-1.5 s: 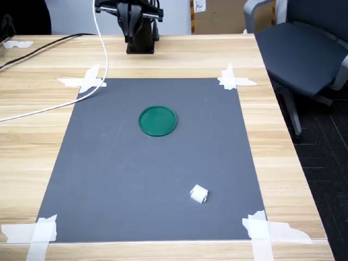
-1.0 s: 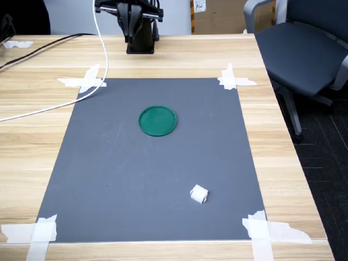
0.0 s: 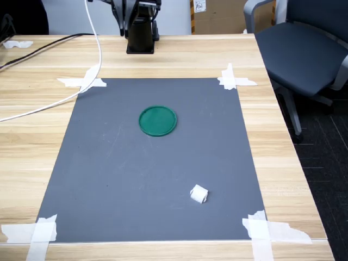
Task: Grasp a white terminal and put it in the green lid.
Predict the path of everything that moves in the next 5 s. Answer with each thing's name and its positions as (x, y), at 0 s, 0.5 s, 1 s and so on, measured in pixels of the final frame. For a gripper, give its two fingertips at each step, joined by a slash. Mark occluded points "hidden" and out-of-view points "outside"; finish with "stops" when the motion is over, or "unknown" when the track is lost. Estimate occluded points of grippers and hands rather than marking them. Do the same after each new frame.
white terminal: (199, 194) (199, 194) (199, 194) (199, 194) (199, 194) (199, 194) (199, 194) (199, 194) (199, 194) (200, 195) (202, 185)
gripper: (127, 37)/(127, 37) (122, 52)/(122, 52) (140, 62)/(140, 62) (149, 76)/(133, 85) (176, 91)/(148, 107) (188, 117)/(162, 138) (209, 149)/(187, 171) (208, 169)/(187, 190) (208, 178)/(188, 198) (206, 184)/(192, 198) (206, 177)/(195, 188)

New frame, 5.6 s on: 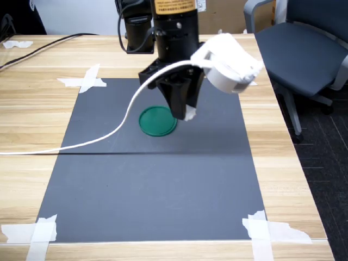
white terminal: (186, 111) (175, 108) (163, 105) (164, 109) (181, 122) stops
gripper: (189, 108)/(179, 116) (166, 97)/(158, 104) (158, 98)/(150, 104) (160, 99)/(148, 107) (164, 97)/(152, 105) (173, 82)/(161, 91) (172, 80)/(162, 88) (168, 86)/(167, 86) (173, 88)/(170, 94) (181, 87)/(173, 105) (189, 96)/(183, 114)

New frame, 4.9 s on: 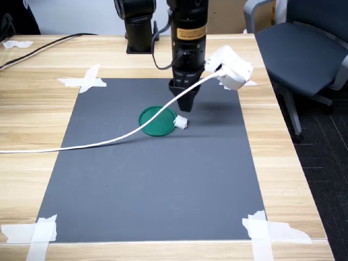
white terminal: (181, 122) (181, 122) (181, 122) (181, 122) (181, 122) (181, 122) (181, 122) (181, 113) (176, 98) (156, 93) (148, 99)
gripper: (190, 93)/(184, 111) (189, 102)/(182, 120) (187, 103)/(180, 121) (183, 107)/(176, 124) (182, 111)/(175, 129) (183, 112)/(176, 129) (182, 116)/(178, 125) (183, 112)/(179, 121) (177, 90)/(172, 98) (147, 87)/(140, 95) (151, 96)/(145, 105)

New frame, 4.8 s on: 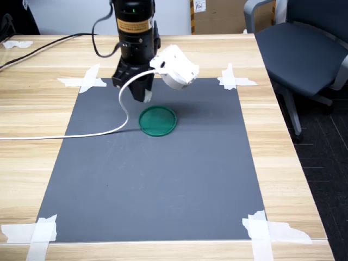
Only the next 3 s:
white terminal: (145, 96) (153, 105) (156, 110) stops
gripper: (146, 90)/(139, 98) (154, 102)/(149, 110) (158, 103)/(152, 115) (160, 100)/(152, 111) (130, 51)/(130, 51) outside (100, 9)/(100, 9)

